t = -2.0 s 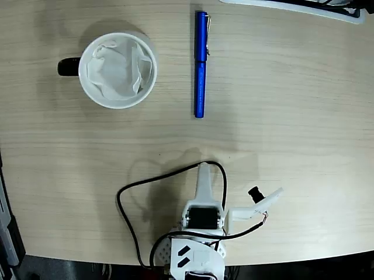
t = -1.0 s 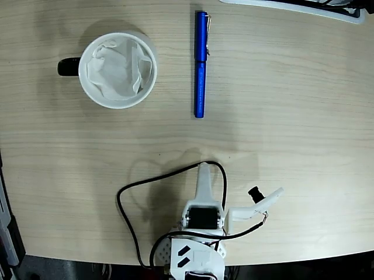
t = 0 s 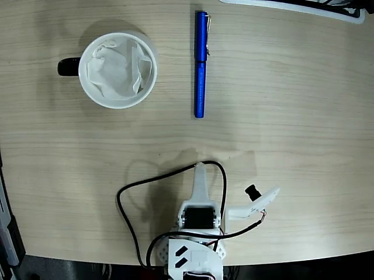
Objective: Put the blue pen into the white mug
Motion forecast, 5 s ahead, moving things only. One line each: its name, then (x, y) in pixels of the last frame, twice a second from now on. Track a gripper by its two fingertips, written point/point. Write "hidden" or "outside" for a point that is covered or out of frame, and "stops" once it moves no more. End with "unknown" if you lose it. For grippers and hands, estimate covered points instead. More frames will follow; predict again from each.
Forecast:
white robot gripper: (200, 164)/(200, 167) (206, 165)/(207, 165) (223, 153)/(228, 155) (256, 103)/(265, 105) (233, 57)/(249, 62) (208, 45)/(228, 50) (200, 45)/(221, 49) (193, 44)/(214, 48) (190, 45)/(209, 48) (190, 46)/(205, 48) (194, 46)/(206, 48)

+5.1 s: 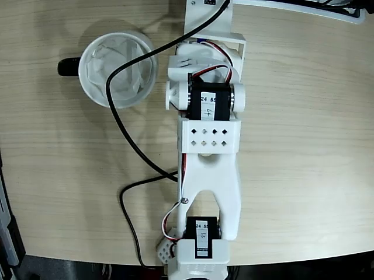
blue pen: (201, 64) (203, 61) hidden hidden (155, 32) (113, 50) (108, 67) (110, 66) (117, 53) (120, 48) (120, 48)
white robot gripper: (195, 46)/(207, 48) (196, 40)/(210, 41) (197, 18)/(213, 20) (177, 6)/(200, 6) (139, 19)/(167, 17) (97, 50)/(121, 44) (92, 72)/(113, 64) (92, 77)/(115, 68) (97, 70)/(126, 62) (126, 91)/(149, 83) (171, 121)/(182, 117)

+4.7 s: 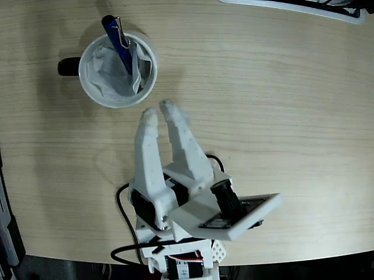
white robot gripper: (150, 110)/(165, 102) (188, 130)/(195, 128) (215, 143)/(215, 147) (209, 155)/(210, 157) (200, 162)/(201, 165) stops

